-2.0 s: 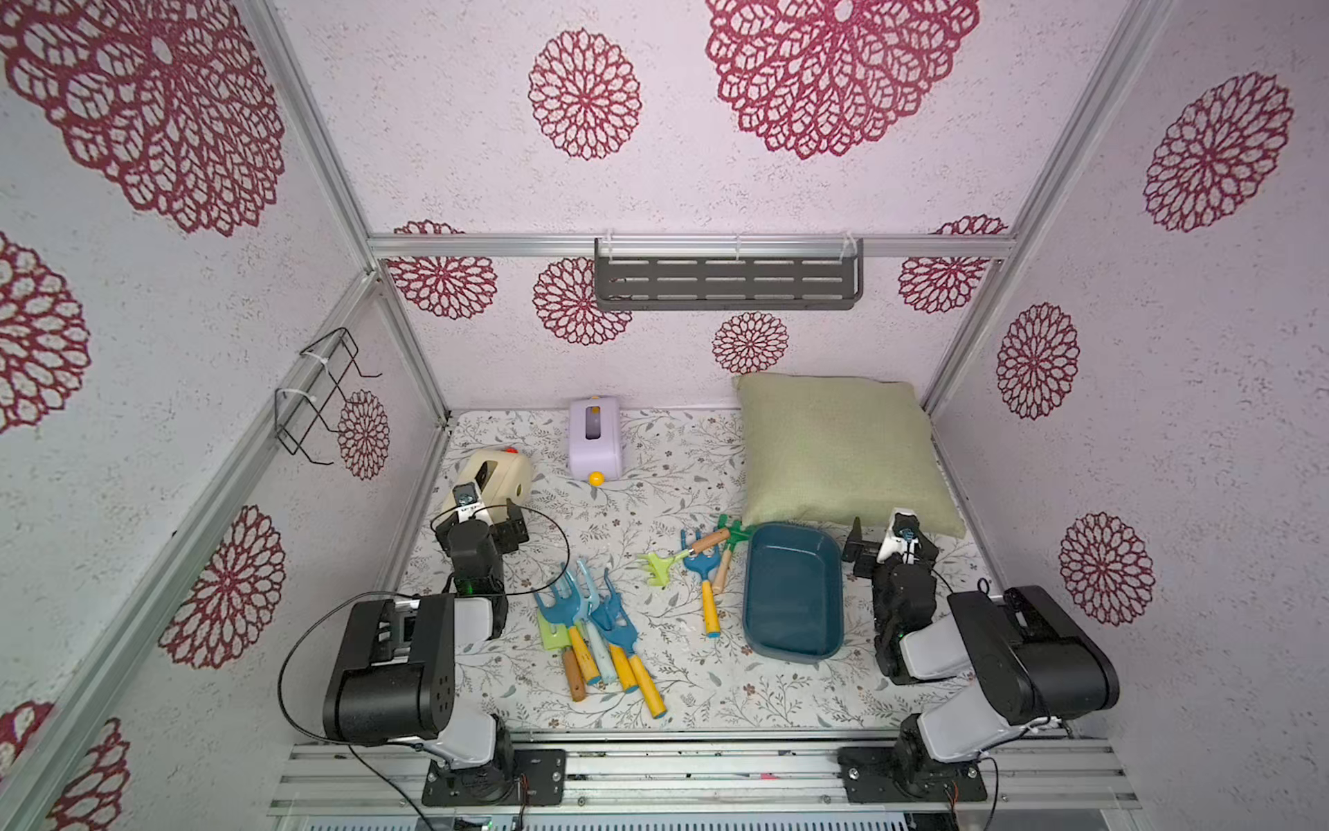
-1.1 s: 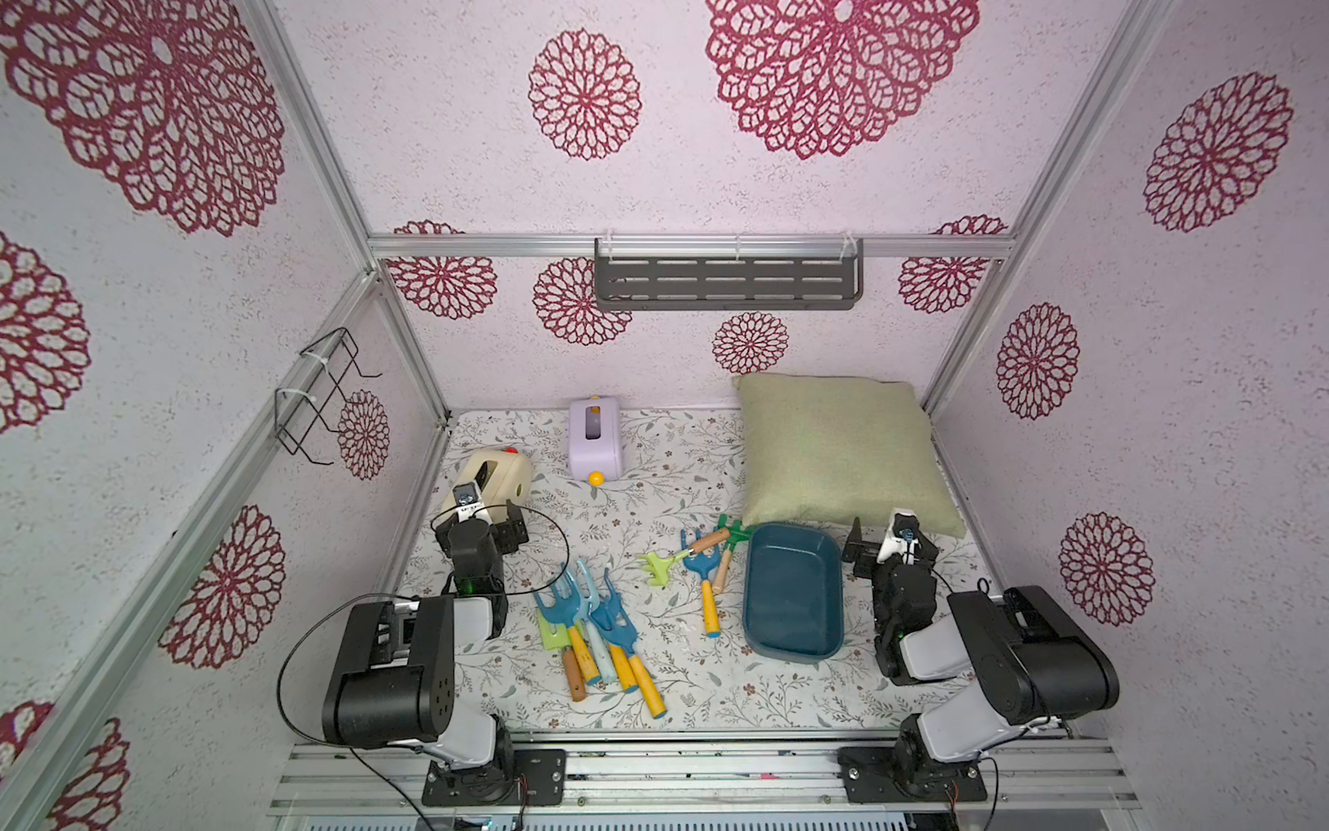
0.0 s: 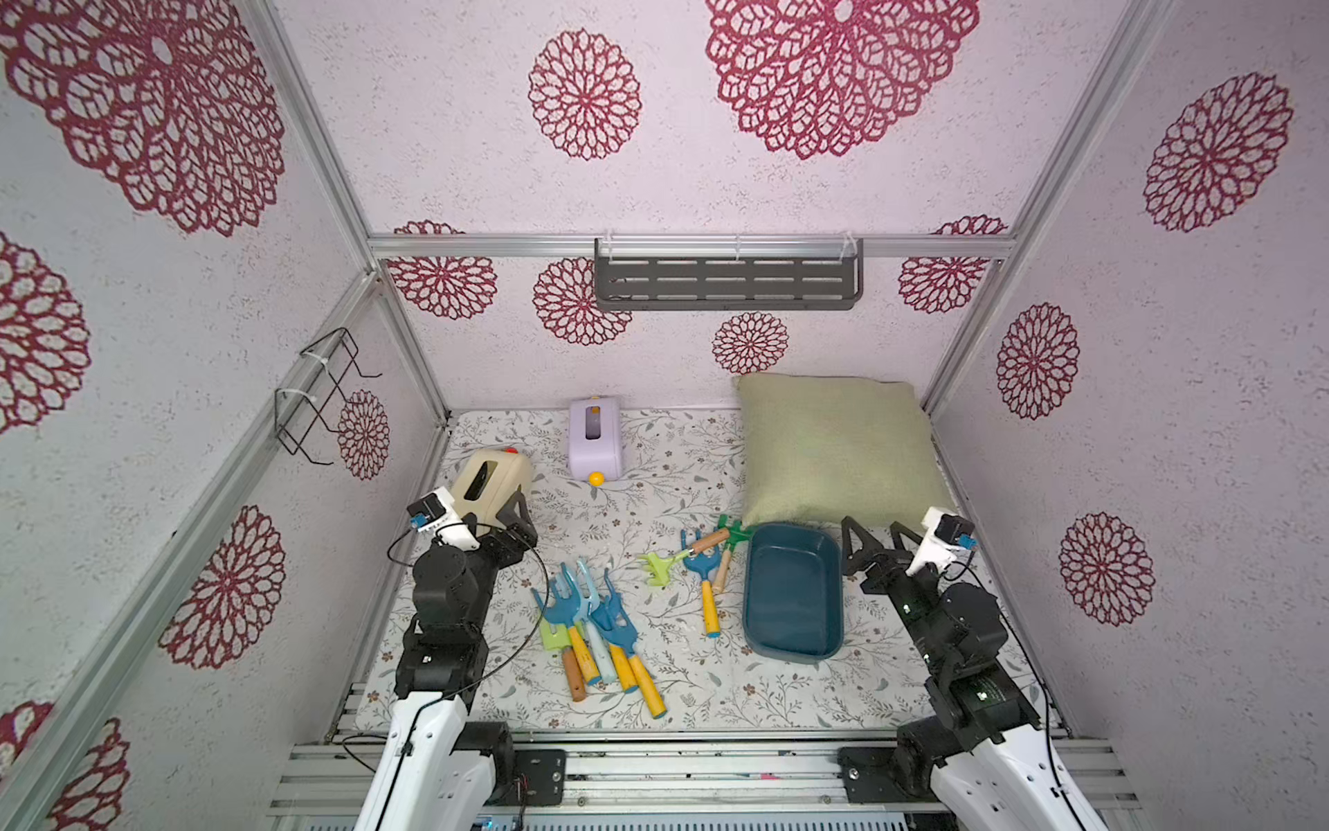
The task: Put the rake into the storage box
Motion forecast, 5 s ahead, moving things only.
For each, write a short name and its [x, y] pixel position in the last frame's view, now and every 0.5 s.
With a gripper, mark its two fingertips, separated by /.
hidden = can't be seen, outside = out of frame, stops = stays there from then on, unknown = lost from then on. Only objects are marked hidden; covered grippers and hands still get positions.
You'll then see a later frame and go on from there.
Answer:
blue fork with yellow handle: [631, 654] [631, 654] [631, 654] [631, 654] [630, 649] [657, 605] [756, 576] [789, 591] [784, 604] stops
robot's left gripper: [475, 515]/[521, 494] [482, 547]/[522, 519] [487, 555]/[522, 523] [486, 554]/[522, 522] [486, 554]/[522, 522] [487, 552]/[522, 520] [488, 553]/[523, 521] [490, 553]/[525, 521] [490, 553]/[525, 522] [496, 557]/[530, 525] [551, 583]/[590, 552]
robot's right gripper: [842, 520]/[890, 525] [700, 563]/[740, 548] [630, 642]/[656, 622] [636, 677]/[652, 665] [637, 676]/[650, 667] [654, 643]/[667, 637] [751, 592]/[765, 592] [778, 608]/[791, 612] [773, 629]/[786, 632] [758, 606]/[796, 614] [776, 566]/[828, 566]

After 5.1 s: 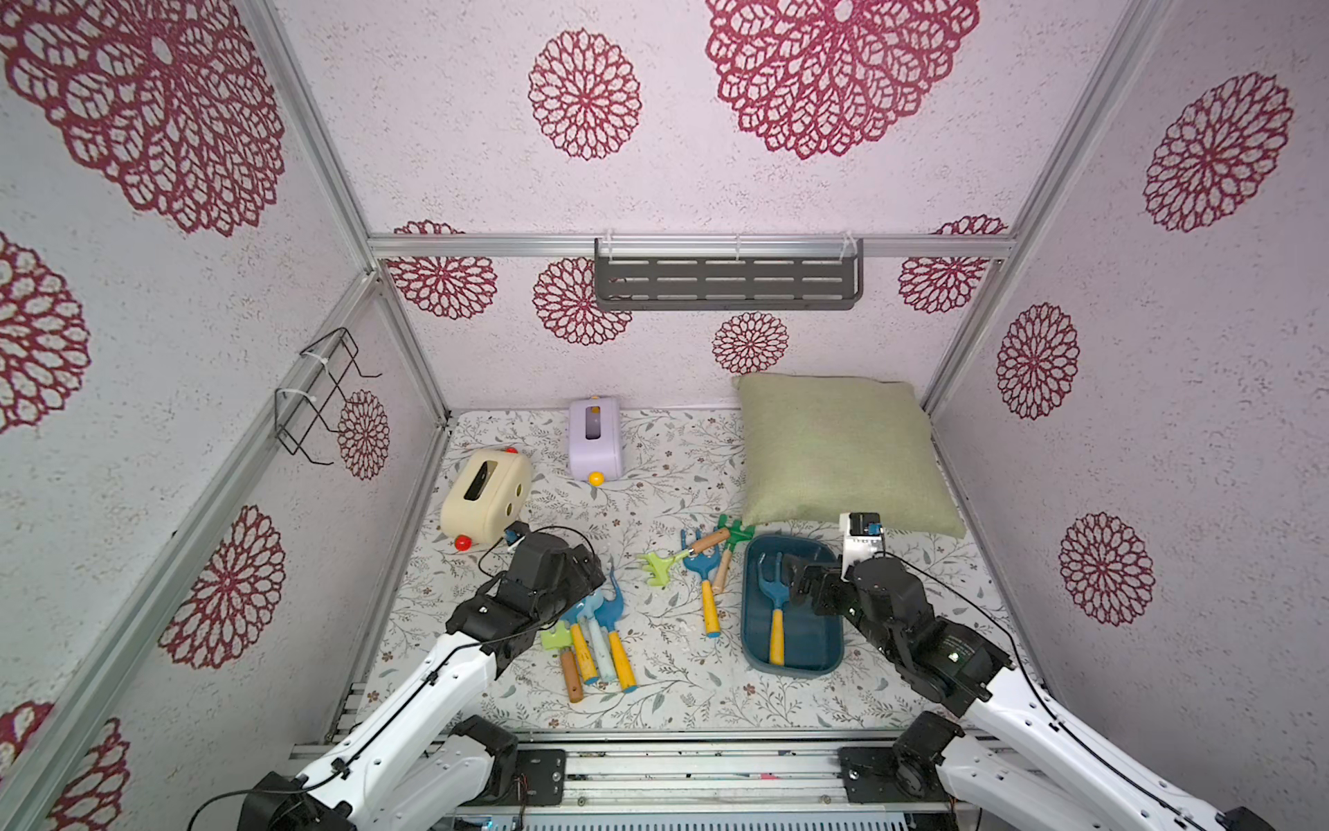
pale blue fork: [594, 619] [594, 619] [594, 619] [596, 615] [623, 582] [719, 560] [790, 582] [797, 598] [799, 605] stops
robot's left gripper: [558, 589]/[598, 560] [578, 621]/[608, 604] [582, 636]/[602, 625] [588, 638]/[601, 632] [605, 595]/[617, 590] [720, 564]/[733, 562] [788, 599]/[801, 599] [796, 608]/[809, 609] [776, 609]/[815, 610] [694, 586]/[748, 583] [606, 587]/[659, 572]
robot's right gripper: [786, 558]/[839, 559] [814, 560]/[868, 566] [816, 555]/[869, 562] [817, 554]/[871, 561] [818, 554]/[871, 561] [842, 549]/[898, 563] [852, 550]/[908, 568] [851, 552]/[907, 569] [838, 558]/[895, 573] [794, 577]/[841, 580] [717, 615]/[752, 603]

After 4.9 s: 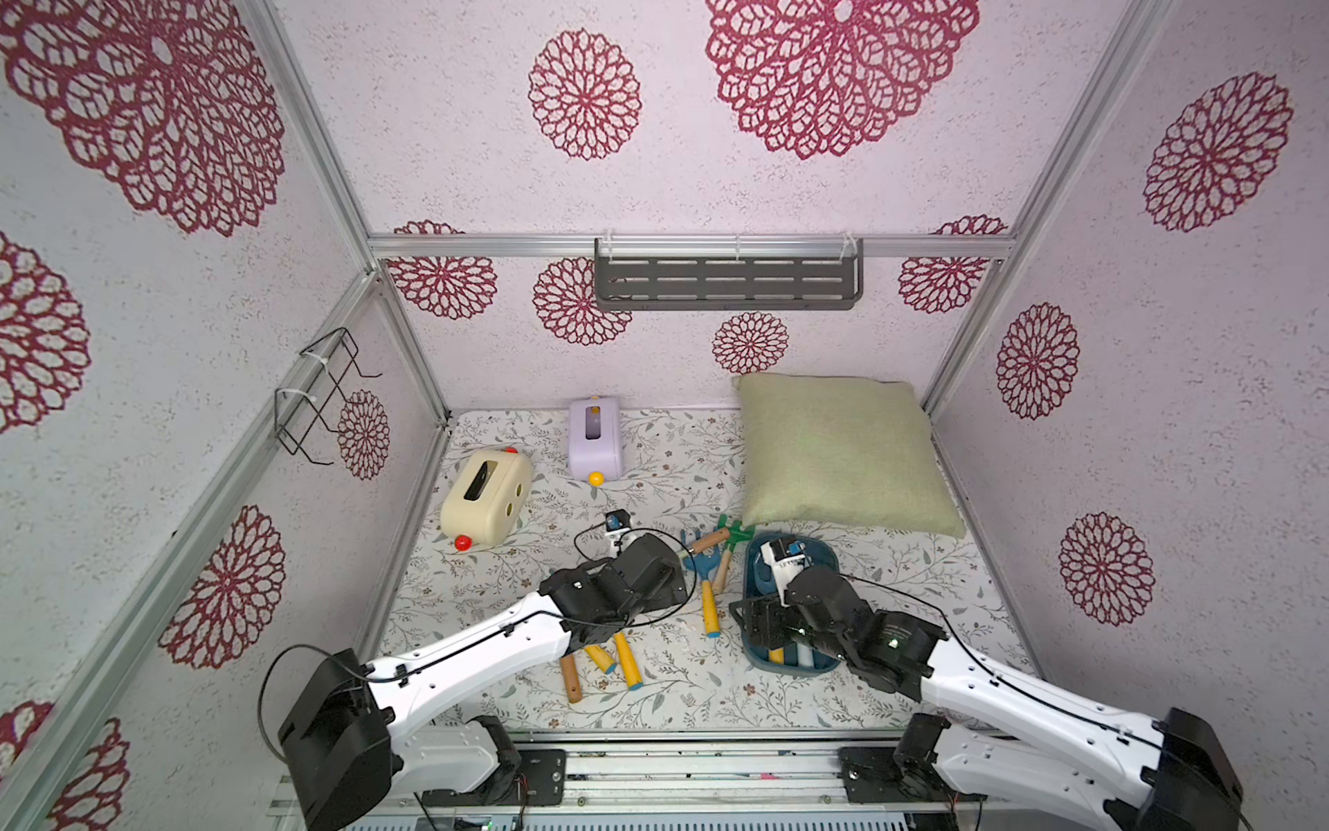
blue rake with yellow handle: [619, 629] [619, 629] [619, 629] [620, 627] [648, 610] [706, 581] [758, 594] [772, 598] stops
robot's left gripper: [624, 584]/[677, 572] [563, 607]/[612, 583] [540, 625]/[586, 594] [534, 633]/[579, 600] [532, 634]/[577, 601] [536, 635]/[582, 602] [545, 631]/[590, 600] [548, 631]/[592, 599] [557, 636]/[593, 609] [561, 648]/[588, 623] [574, 638]/[595, 619]
robot's right gripper: [730, 608]/[768, 598] [666, 639]/[694, 624] [623, 663]/[645, 650] [623, 658]/[636, 651] [657, 648]/[670, 642] [727, 606]/[740, 605] [764, 629]/[777, 631] [768, 632]/[781, 635] [759, 617]/[799, 625] [747, 616]/[786, 619] [751, 611]/[791, 614]

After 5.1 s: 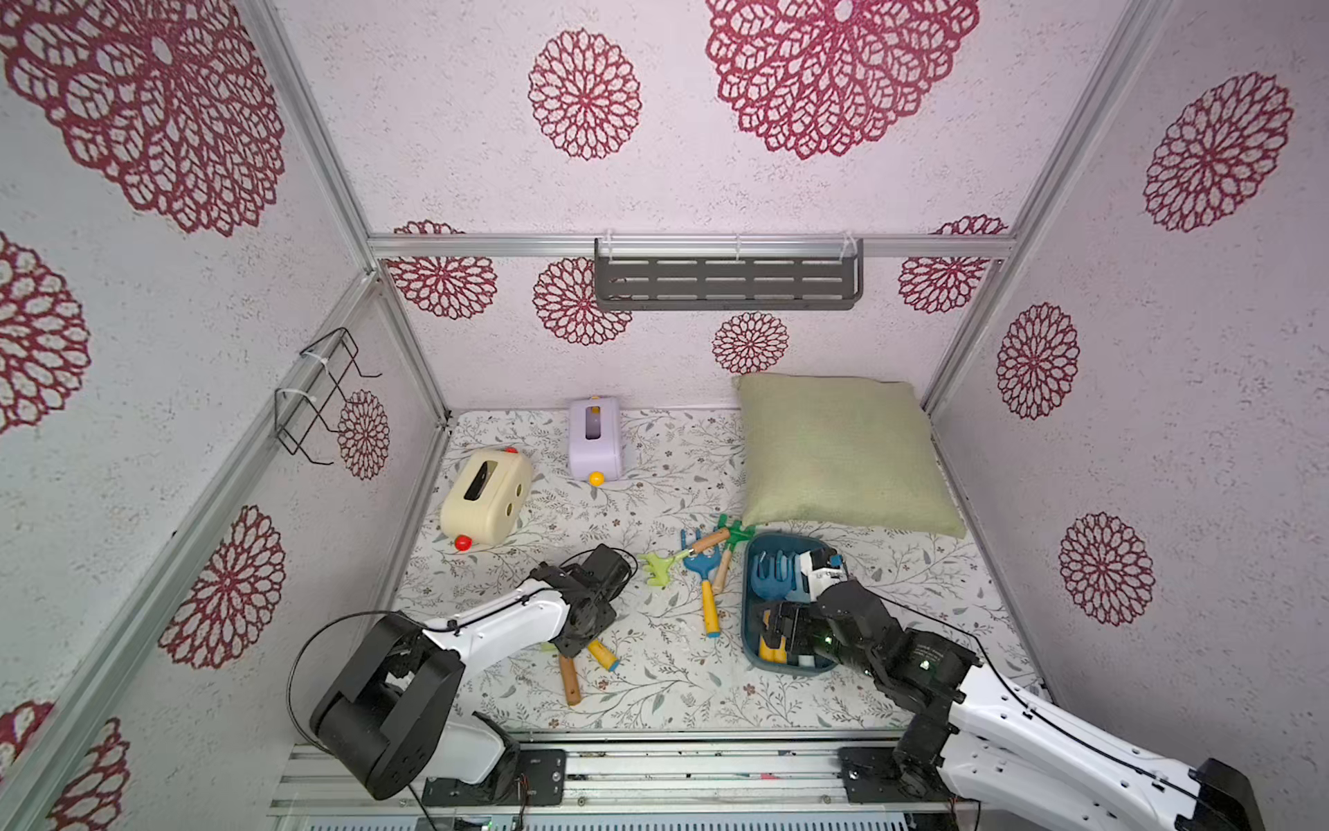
blue rake with yellow handle: [579, 623] [592, 612] [604, 607] [605, 606] [612, 601] [654, 575] [751, 572] [791, 600] stops
robot's left gripper: [575, 640]/[595, 622] [594, 620]/[607, 611] [631, 594]/[651, 585] [593, 630]/[628, 612] [613, 623]/[628, 616] [652, 596]/[665, 592] [749, 585]/[763, 584] [789, 617]/[803, 617] [786, 620]/[822, 620] [709, 604]/[764, 605] [607, 648]/[662, 634]
robot's right gripper: [753, 610]/[793, 613] [761, 609]/[802, 612] [790, 603]/[839, 613] [788, 608]/[838, 618] [789, 607]/[839, 618] [801, 600]/[851, 614] [850, 596]/[902, 629] [857, 598]/[909, 633] [855, 598]/[908, 633] [810, 593]/[861, 612] [759, 601]/[806, 606]

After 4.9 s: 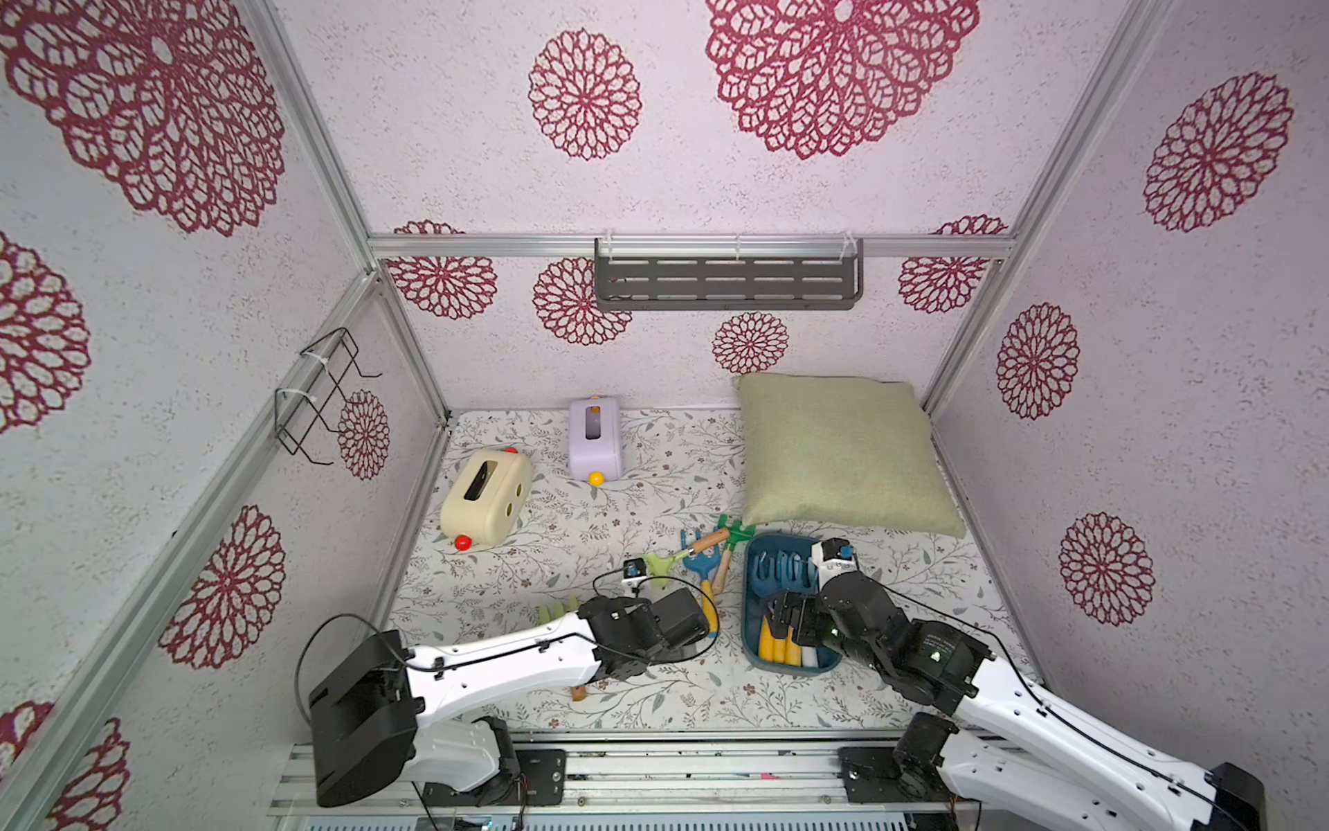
lime fork with wooden handle: [567, 650] [567, 650] [567, 650] [572, 649] [611, 624] [708, 599] [765, 603] [775, 611] stops
robot's left gripper: [626, 641]/[682, 632] [549, 677]/[598, 650] [549, 678]/[579, 659] [564, 664]/[579, 656] [603, 632]/[617, 626] [702, 605]/[718, 604] [760, 611]/[776, 613] [767, 619]/[782, 620] [741, 593]/[796, 595] [612, 554]/[663, 541] [557, 563]/[607, 545]
robot's right gripper: [762, 601]/[810, 606] [758, 600]/[805, 604] [762, 599]/[808, 603] [767, 603]/[812, 608] [773, 599]/[822, 607] [809, 595]/[860, 614] [820, 595]/[871, 617] [820, 598]/[872, 620] [812, 600]/[865, 618] [733, 586]/[782, 584] [682, 572]/[725, 562]

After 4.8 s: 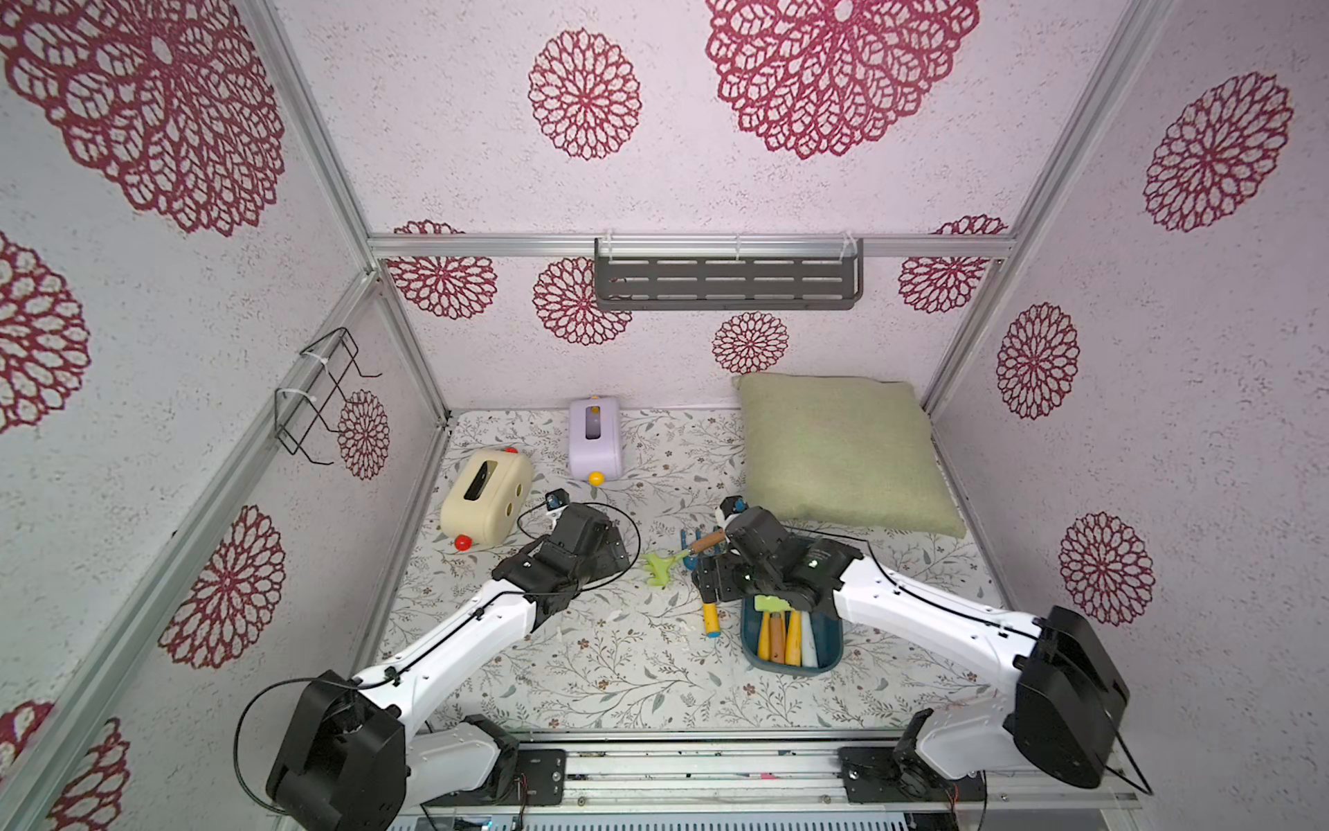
lime rake with wooden handle: [685, 553] [685, 553] [684, 563] [680, 572] [681, 570] [682, 570] [683, 564] [694, 551] [782, 590] [808, 605] [811, 610]
blue rake with yellow handle: [704, 584] [704, 584] [706, 596] [701, 613] stops
dark green rake with wooden handle: [727, 553] [727, 553] [734, 577] stops
robot's left gripper: [568, 561]/[618, 544] [558, 558]/[607, 541] [558, 557]/[608, 542] [559, 559]/[609, 544] [560, 560]/[610, 545] [561, 561]/[610, 547] [561, 562]/[611, 547] [561, 559]/[611, 544] [560, 556]/[610, 541] [561, 555]/[611, 540] [606, 573]/[656, 565]
robot's right gripper: [694, 576]/[739, 568] [674, 548]/[714, 536] [670, 558]/[706, 541] [674, 586]/[701, 567] [676, 566]/[689, 555] [681, 580]/[696, 567] [678, 568]/[688, 559] [693, 557]/[705, 550] [775, 602]/[790, 601] [806, 615]/[821, 617] [798, 597]/[836, 604]

